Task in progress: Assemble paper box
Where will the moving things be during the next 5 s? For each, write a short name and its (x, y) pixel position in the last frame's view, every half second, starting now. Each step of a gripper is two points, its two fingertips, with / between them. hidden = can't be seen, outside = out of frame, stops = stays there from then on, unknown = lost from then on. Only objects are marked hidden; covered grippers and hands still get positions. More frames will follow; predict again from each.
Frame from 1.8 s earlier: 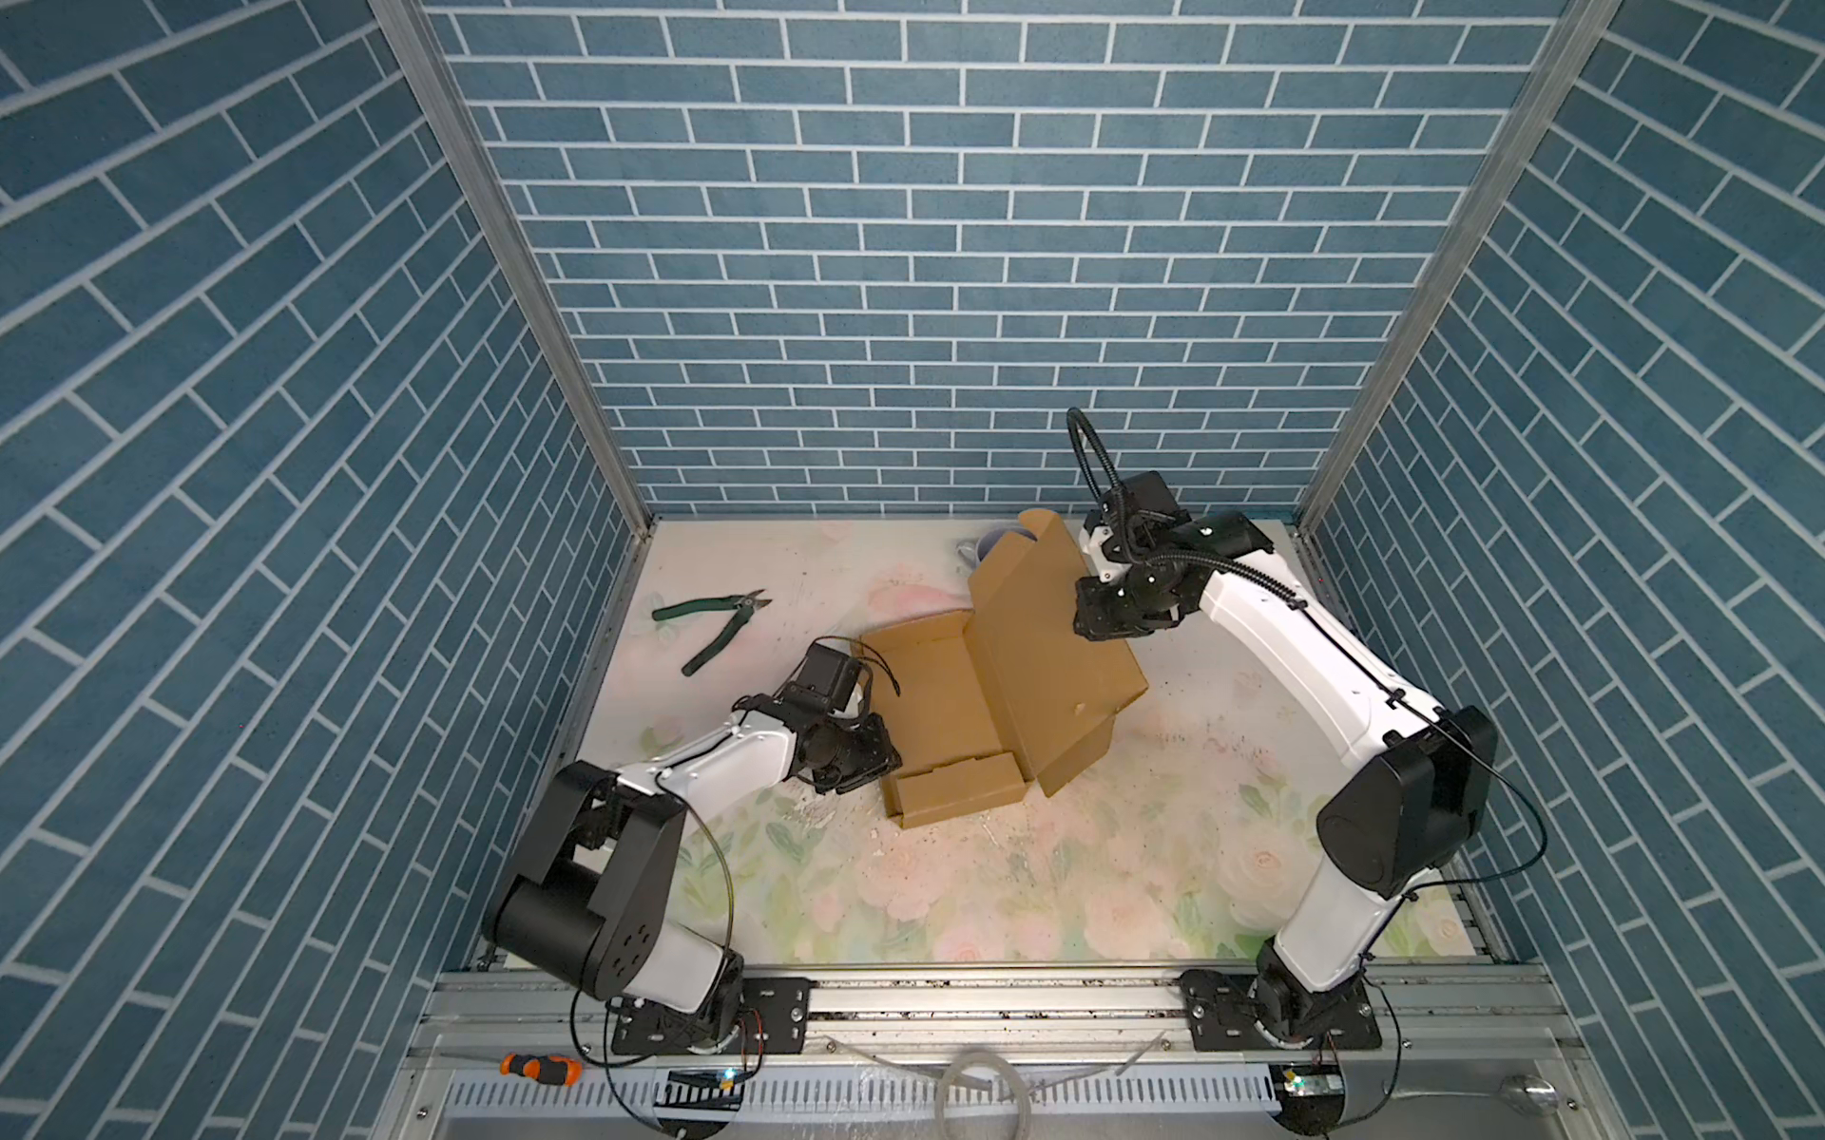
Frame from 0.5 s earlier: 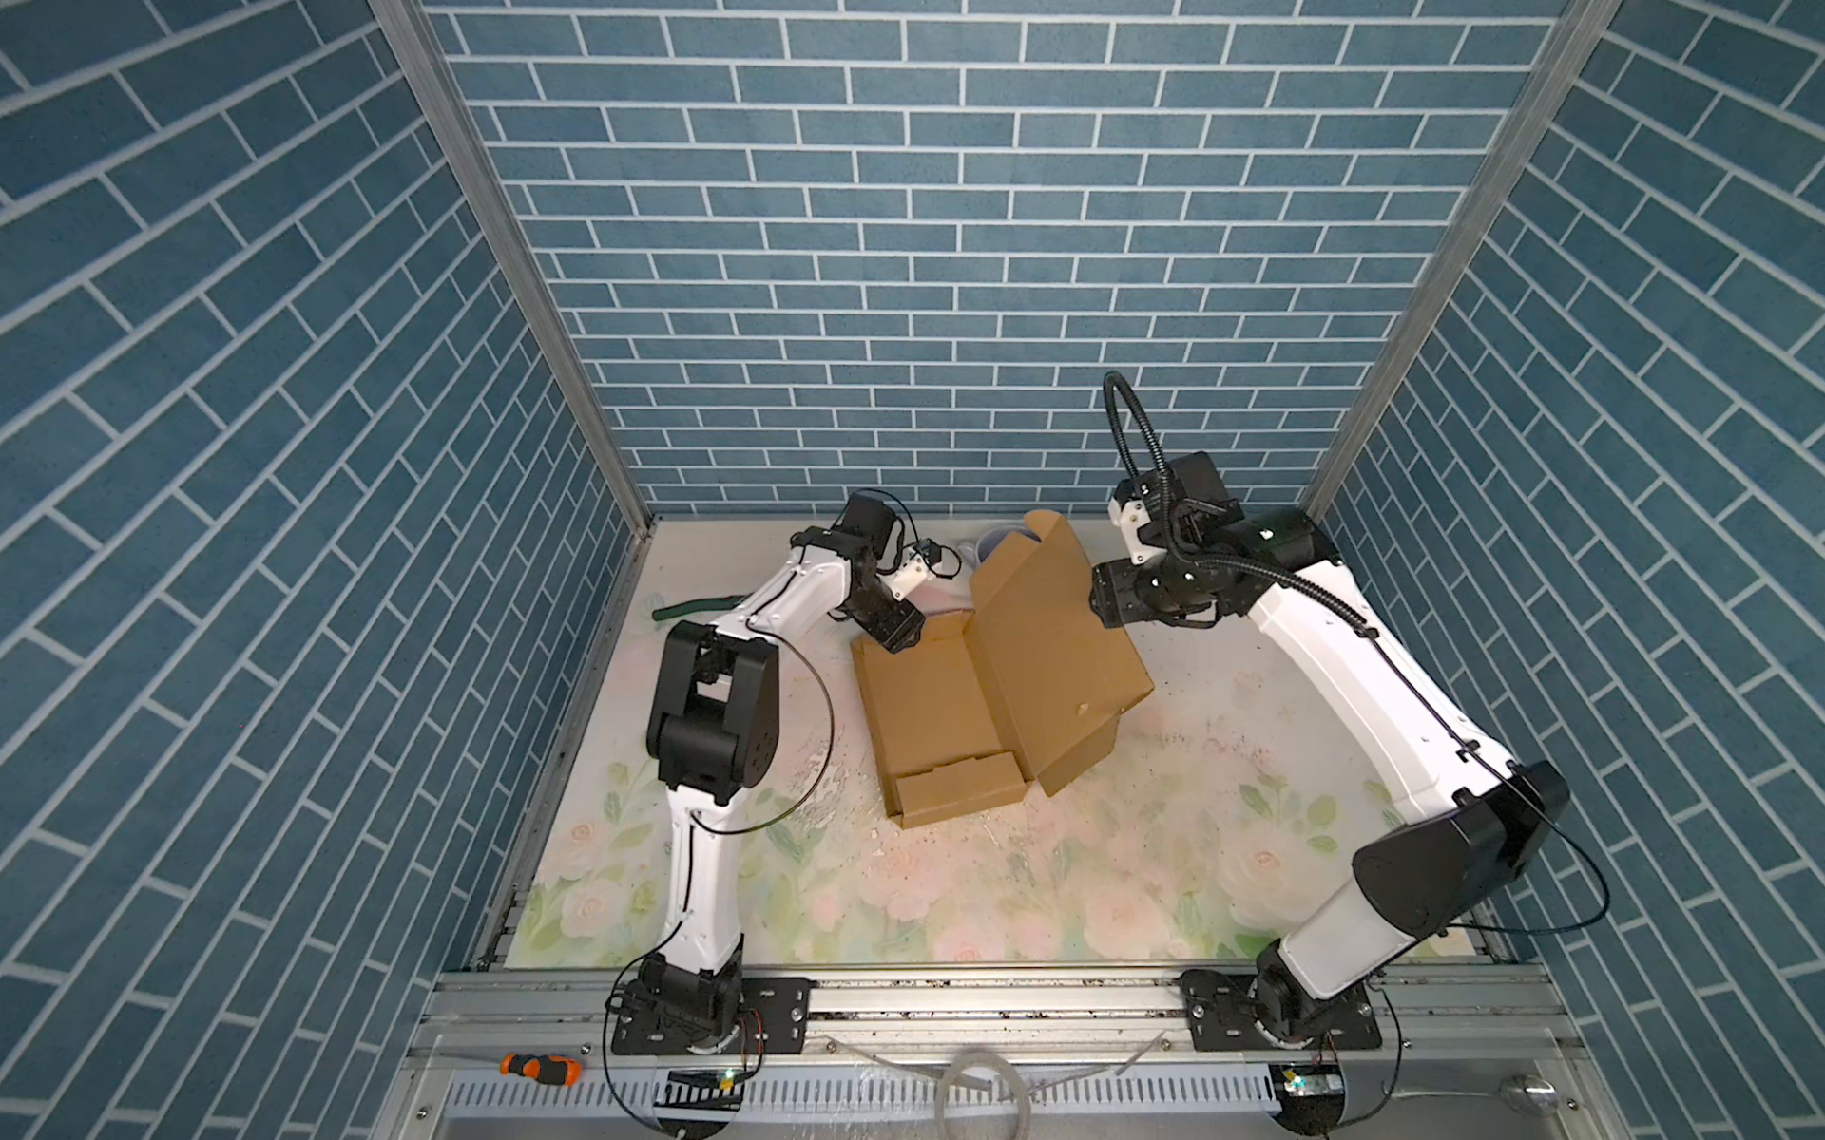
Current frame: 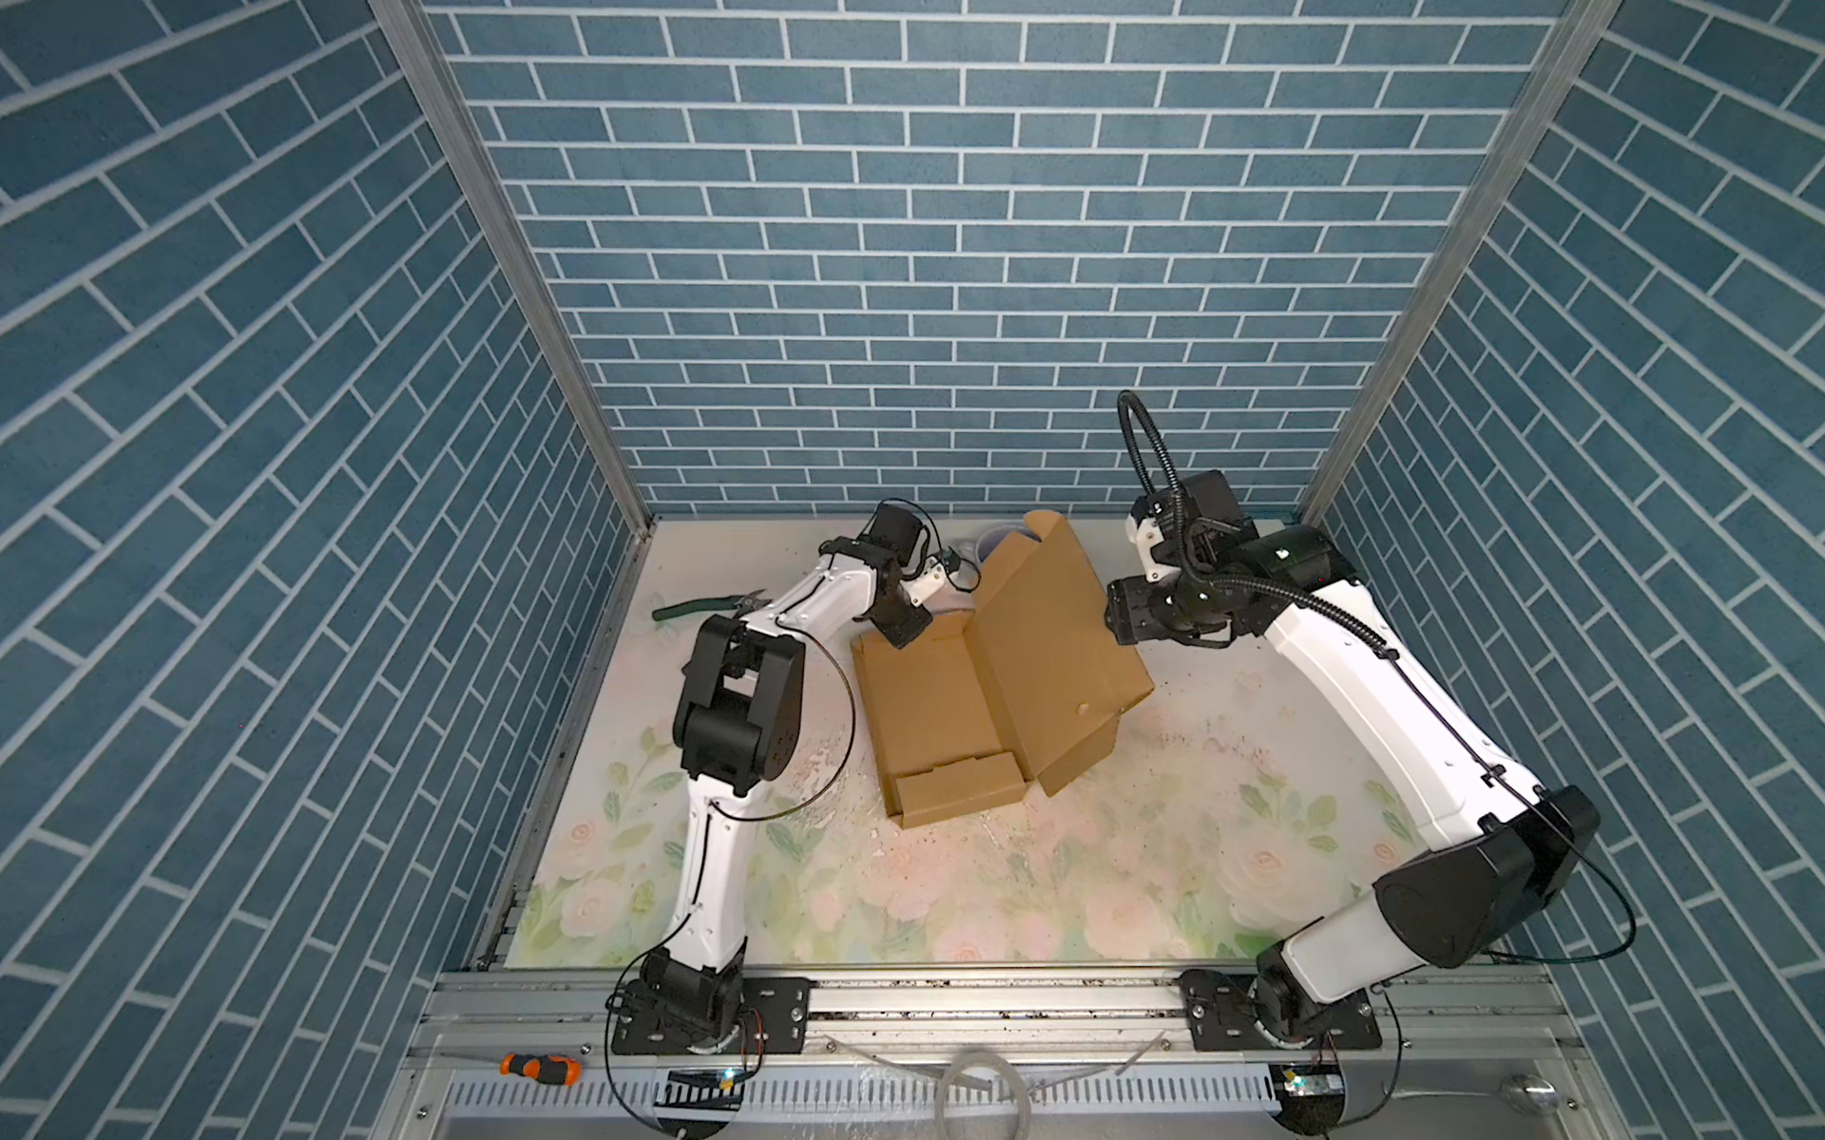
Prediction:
brown cardboard box: (1004, 681) (1015, 636) (1001, 643) (987, 650) stops
robot's left gripper: (901, 617)/(916, 634) (895, 644)/(898, 647) (872, 681)/(876, 682) (866, 718)/(870, 718) (868, 726)/(872, 727) (880, 739)/(884, 739) (886, 747)/(890, 747) (888, 749)/(892, 749) (887, 750)/(891, 750) (865, 762)/(890, 762) (861, 753)/(888, 753)
robot's right gripper: (1110, 619)/(1161, 611) (1119, 630)/(1170, 625) (1125, 687)/(1174, 698) (1066, 718)/(1112, 738) (1073, 748)/(1098, 752) (1088, 753)/(1089, 753) (1096, 749)/(1098, 749) (1097, 748)/(1100, 747) (1093, 748)/(1097, 747) (1086, 728)/(1116, 726) (1073, 727)/(1105, 726)

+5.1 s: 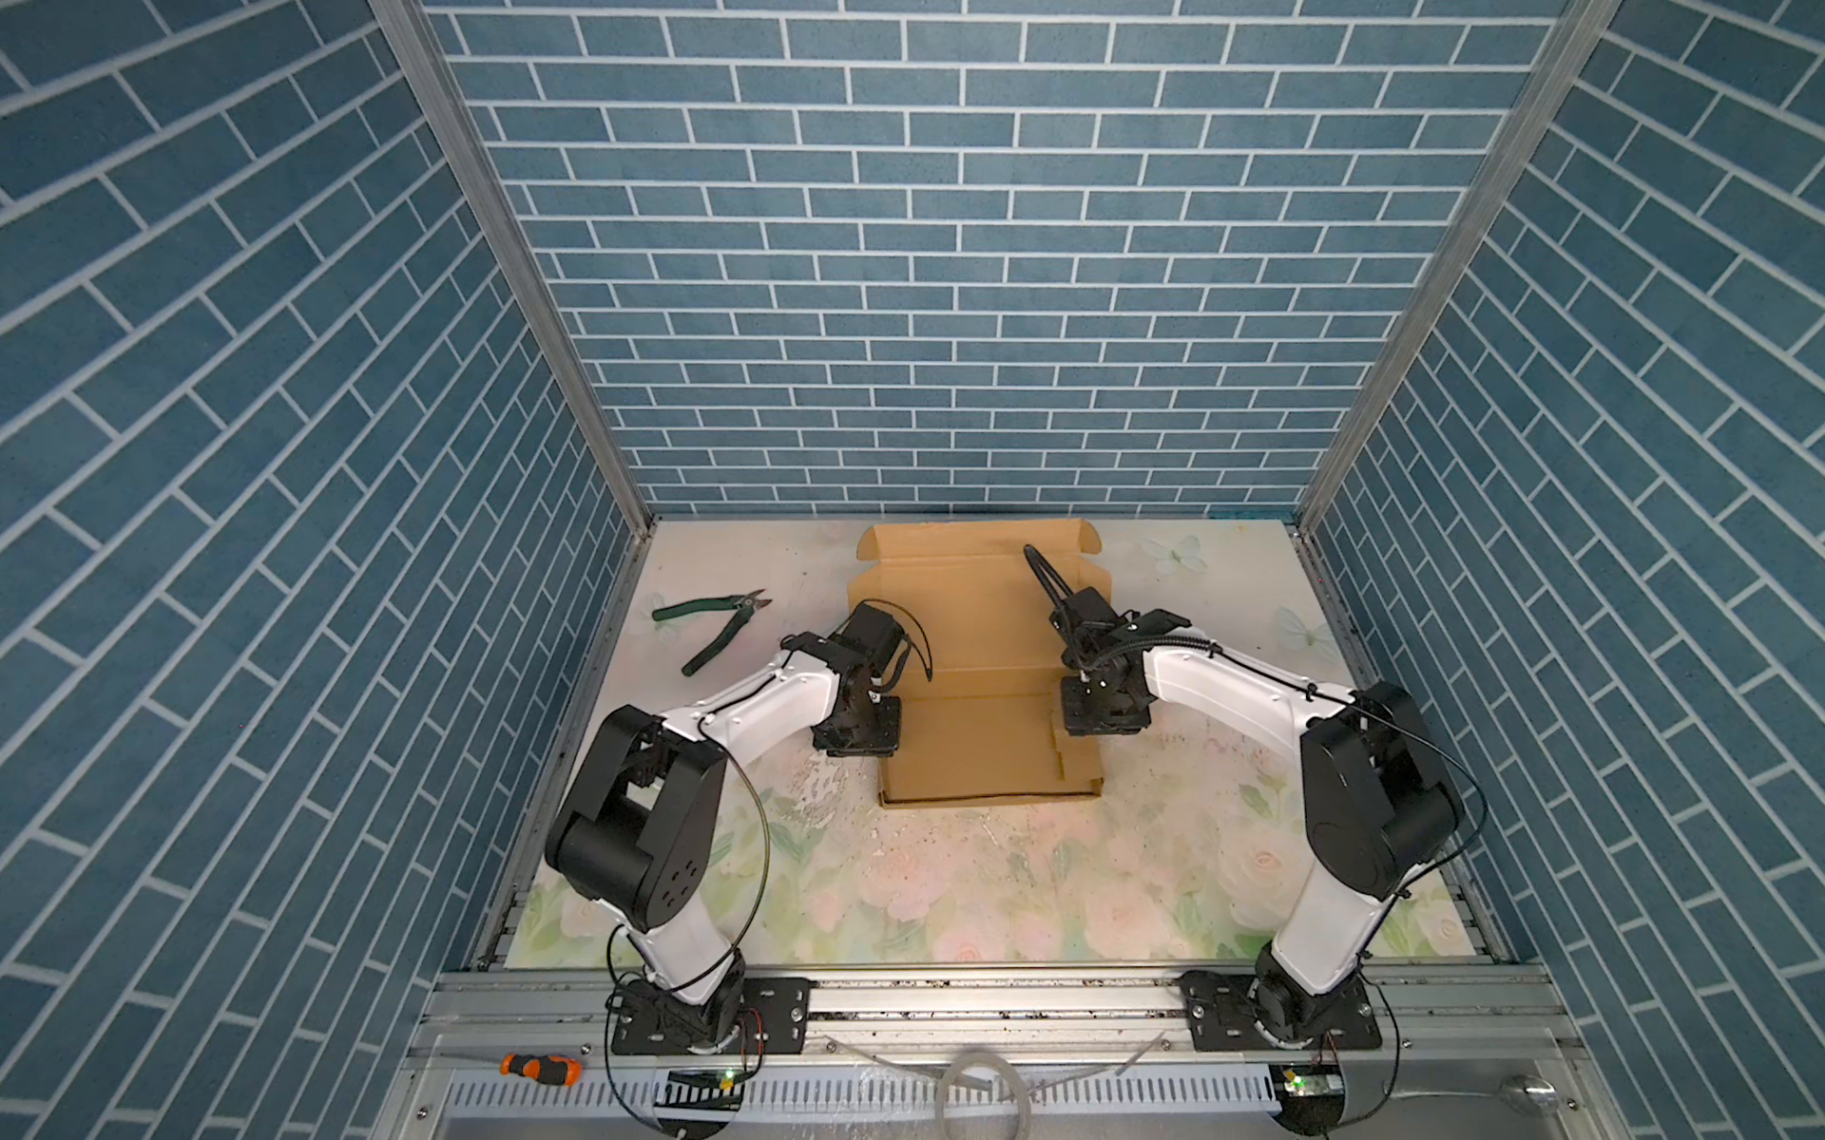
robot's left gripper: (859, 747)/(887, 747) (871, 718)/(886, 718) (878, 715)/(885, 715) (884, 713)/(888, 712) (880, 711)/(883, 711) (875, 714)/(878, 714) stops
robot's right gripper: (1077, 724)/(1106, 724) (1090, 724)/(1093, 724) (1090, 724)/(1091, 724) (1092, 720)/(1093, 719) (1085, 738)/(1103, 733) (1081, 748)/(1107, 743) (1093, 758)/(1094, 758) (1089, 758)/(1091, 757) (1088, 759)/(1090, 758) (1085, 755)/(1097, 752) (1067, 749)/(1103, 742)

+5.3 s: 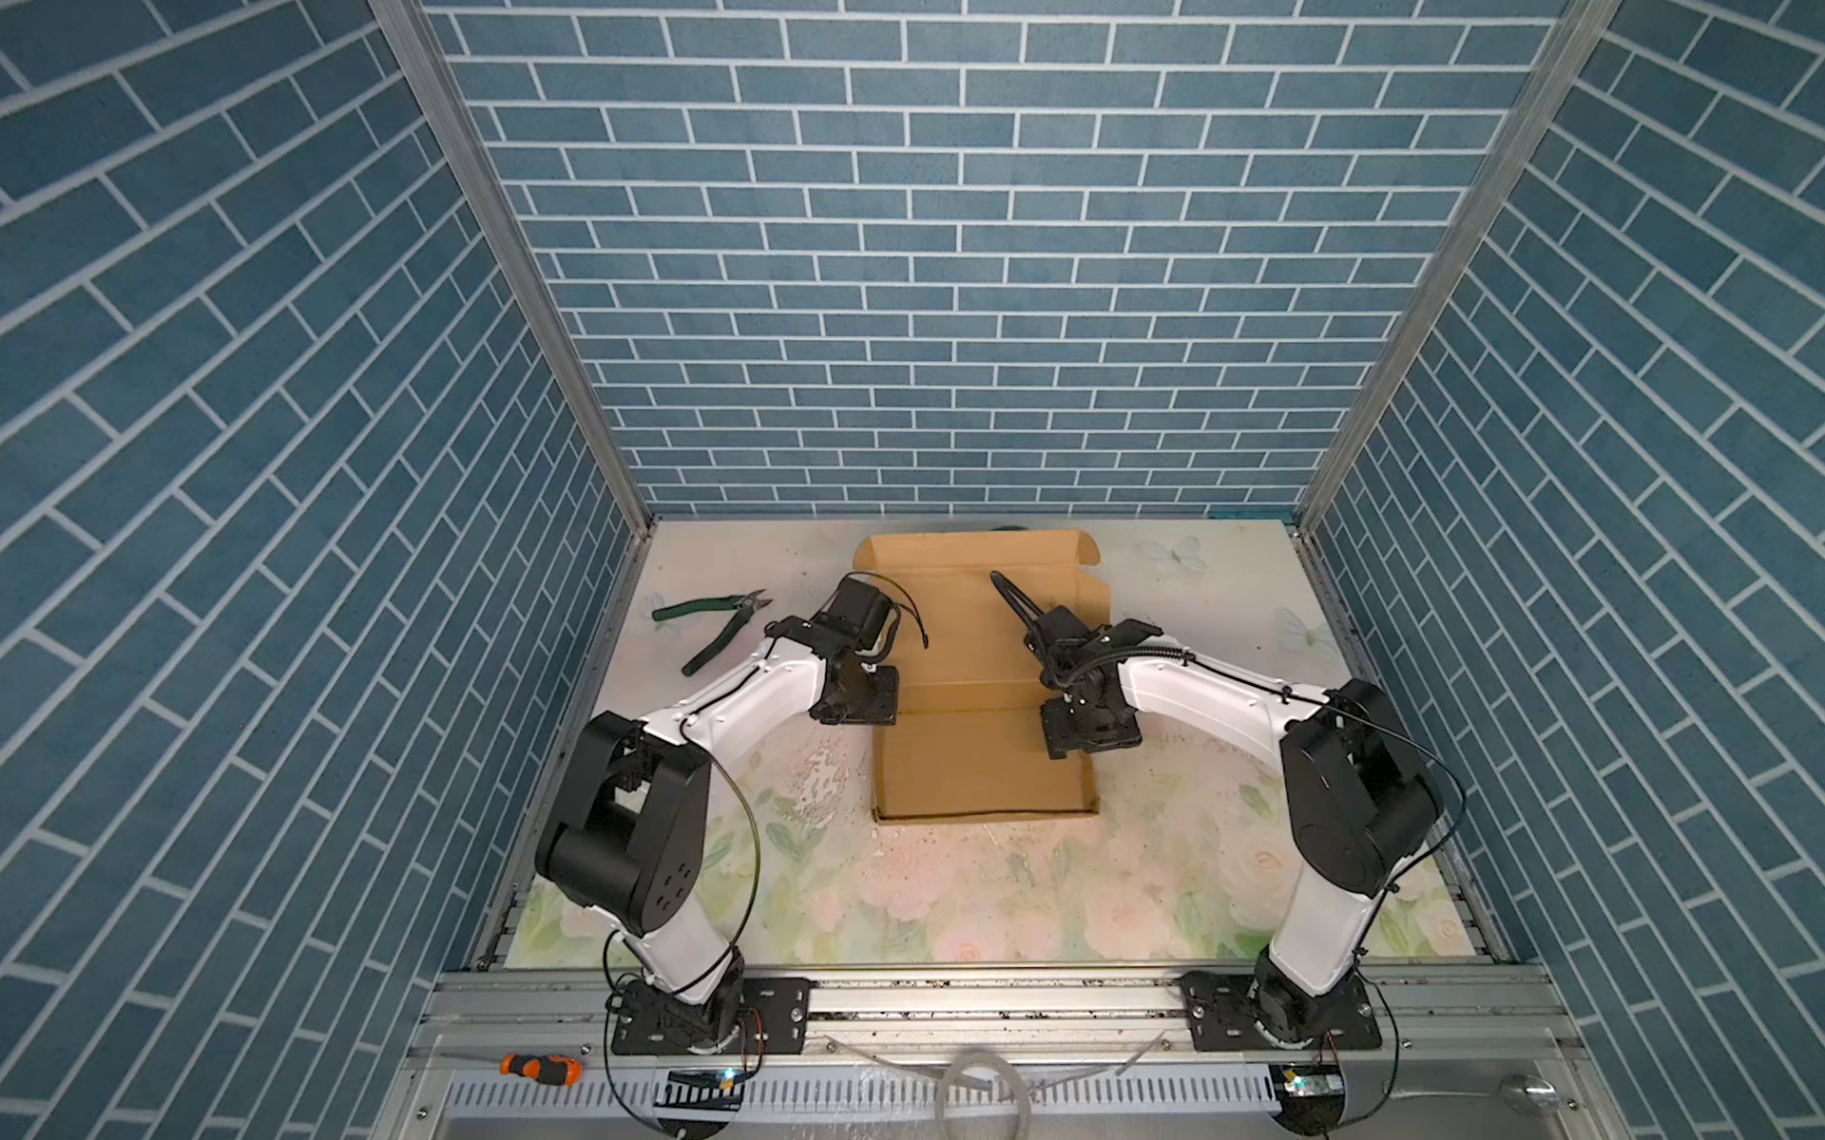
robot's left gripper: (855, 710)/(891, 710) (833, 664)/(880, 670) (795, 586)/(840, 587) (823, 590)/(861, 596) (847, 600)/(868, 604) (863, 601)/(867, 601) (870, 593)/(871, 594) (873, 580)/(875, 580) (873, 578)/(875, 578) (868, 610)/(870, 610) (865, 607)/(880, 610)
robot's right gripper: (1060, 747)/(1109, 739) (1062, 694)/(1124, 685) (1106, 569)/(1154, 572) (1081, 588)/(1119, 587) (1082, 601)/(1103, 599) (1083, 605)/(1084, 605) (1088, 605)/(1107, 602) (1086, 601)/(1092, 599) (1086, 598)/(1087, 598) (1079, 629)/(1080, 629) (1084, 616)/(1085, 616)

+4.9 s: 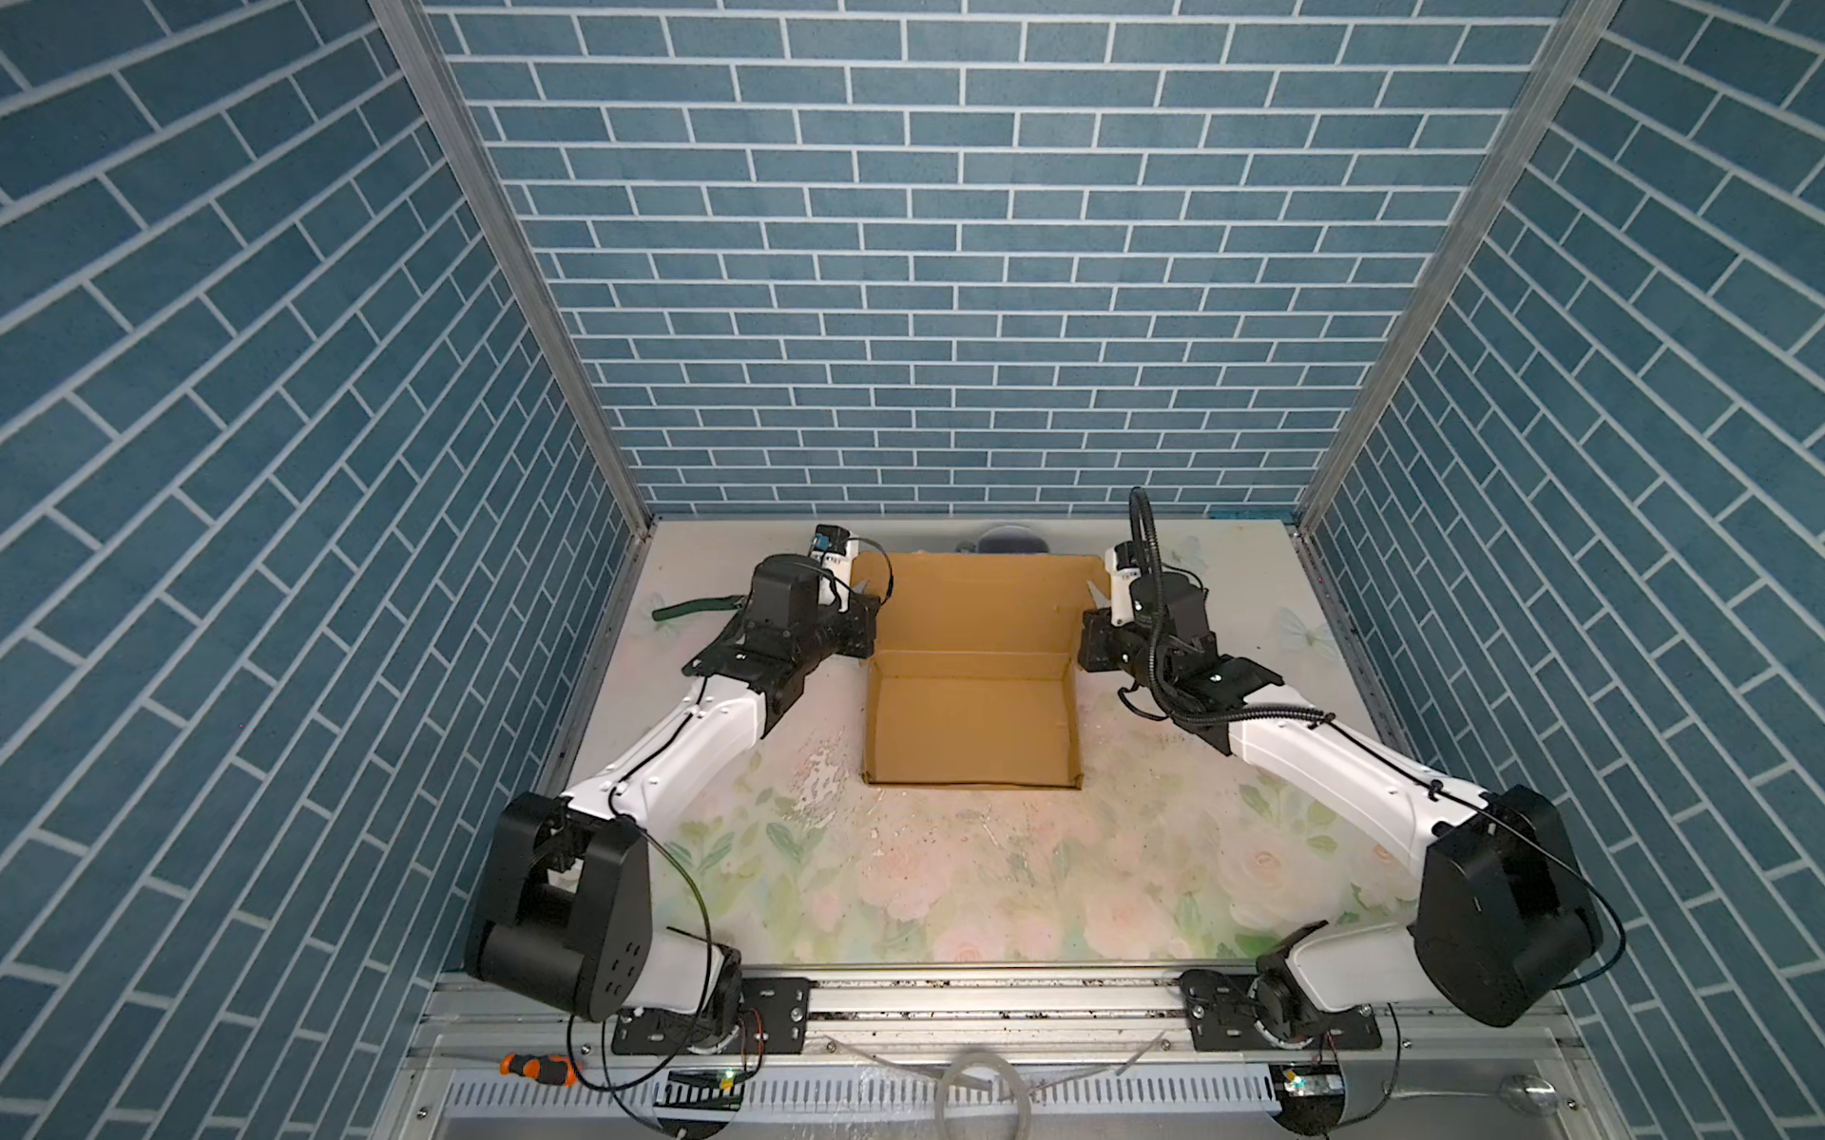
brown cardboard box: (978, 664) (976, 668) (977, 680) (983, 702) (985, 718) (984, 724) (990, 730) (992, 734) (982, 751) (973, 768) (969, 772)
robot's left gripper: (867, 599)/(880, 601) (853, 632)/(868, 633) (864, 637)/(867, 638) (876, 661)/(879, 661) (880, 676)/(882, 676) (876, 686)/(878, 686) (880, 692)/(882, 693) (880, 696)/(883, 697) (876, 708)/(878, 709) (867, 721)/(870, 722) (858, 717)/(861, 717)
robot's right gripper: (1084, 615)/(1085, 615) (1079, 609)/(1080, 609) (1077, 606)/(1078, 606) (1093, 655)/(1095, 655) (1096, 667)/(1097, 667) (1094, 670)/(1095, 670) (1098, 671)/(1099, 671) (1097, 670)/(1098, 670) (1093, 698)/(1094, 698) (1086, 723)/(1091, 725) (1085, 740)/(1108, 738)

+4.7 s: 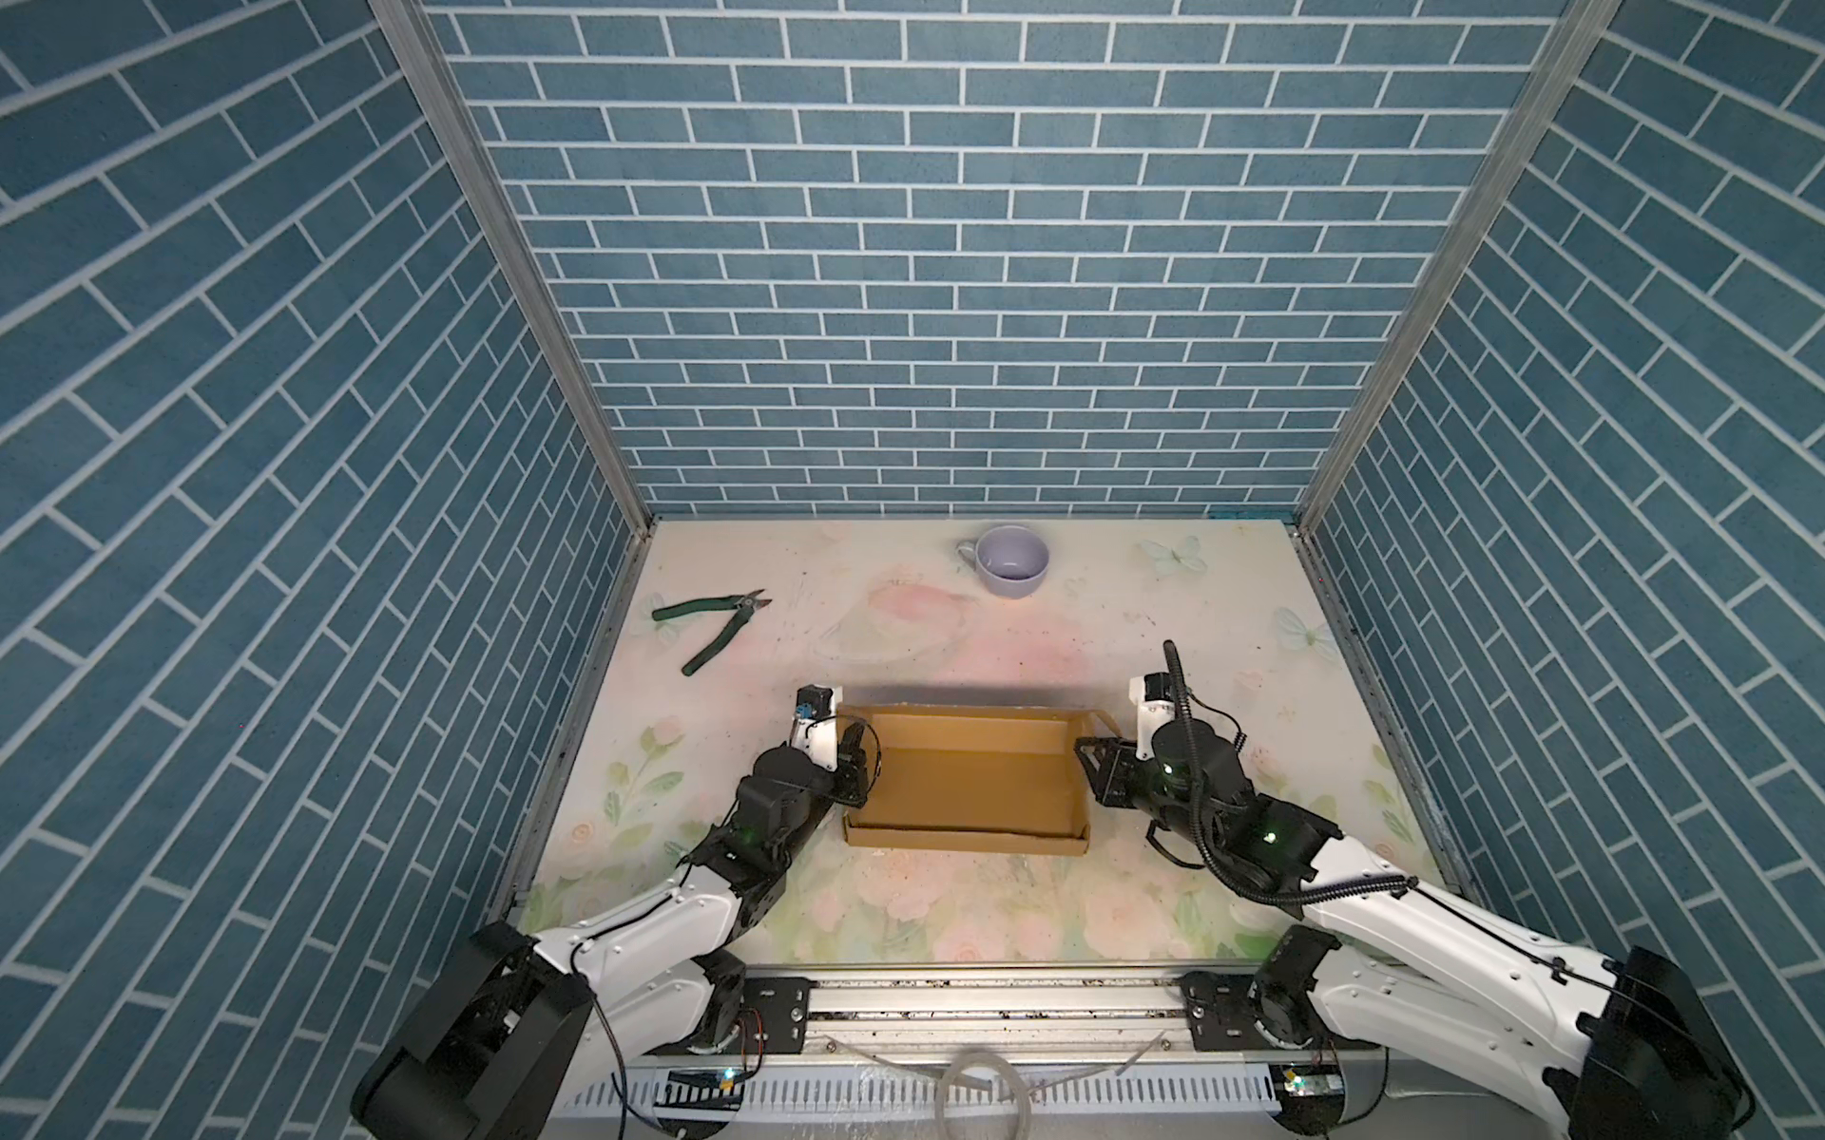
robot's left gripper: (860, 723)/(863, 724) (861, 712)/(864, 713) (864, 710)/(868, 711) (835, 712)/(873, 721) (810, 716)/(857, 726) (797, 681)/(856, 693) (847, 661)/(910, 676) (849, 717)/(906, 730) (837, 751)/(894, 756) (855, 762)/(898, 759) (824, 768)/(879, 759)
robot's right gripper: (1078, 742)/(1093, 744) (1090, 716)/(1116, 711) (1016, 680)/(1040, 676) (1018, 707)/(1040, 704) (1010, 710)/(1032, 708) (1007, 713)/(1028, 711) (1007, 725)/(1030, 722) (1026, 729)/(1068, 725) (1053, 803)/(1099, 816) (1052, 786)/(1068, 794) (1048, 784)/(1082, 799)

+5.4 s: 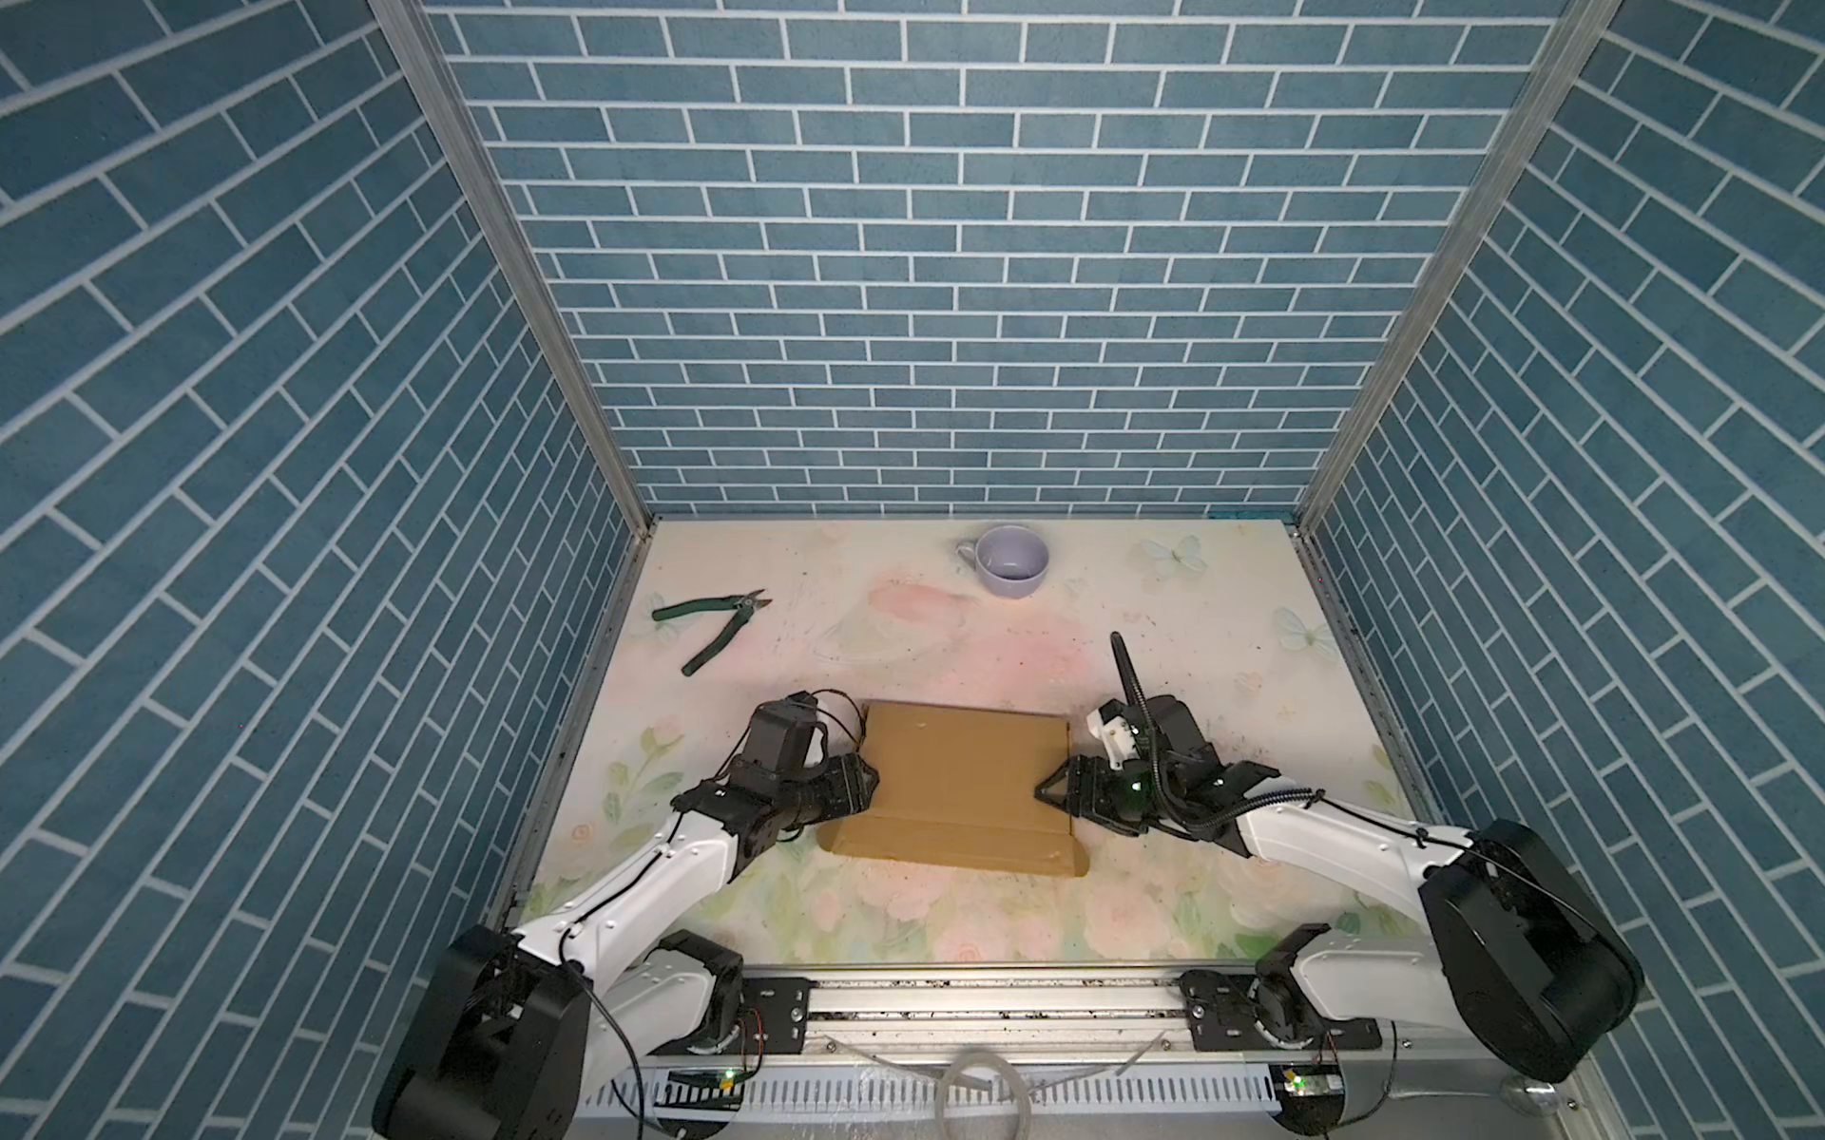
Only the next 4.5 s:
brown cardboard box: (961, 787) (952, 778) (948, 776) (948, 777) (954, 774) (962, 767) (969, 761) (984, 746) (1005, 726) (1016, 711)
robot's left gripper: (838, 788)/(876, 778) (839, 776)/(868, 768) (840, 758)/(863, 749) (816, 773)/(863, 756) (842, 757)/(864, 748) (848, 757)/(865, 748) (859, 763)/(876, 753) (846, 743)/(880, 730) (904, 680)/(955, 730) (962, 716)/(974, 795)
robot's right gripper: (1037, 792)/(1074, 808) (1020, 791)/(1056, 811) (1015, 787)/(1048, 809) (1023, 794)/(1059, 816) (1016, 782)/(1053, 808) (1008, 772)/(1036, 798) (1018, 755)/(1038, 780) (1047, 747)/(1058, 769) (1076, 720)/(1082, 749) (1079, 704)/(1080, 737)

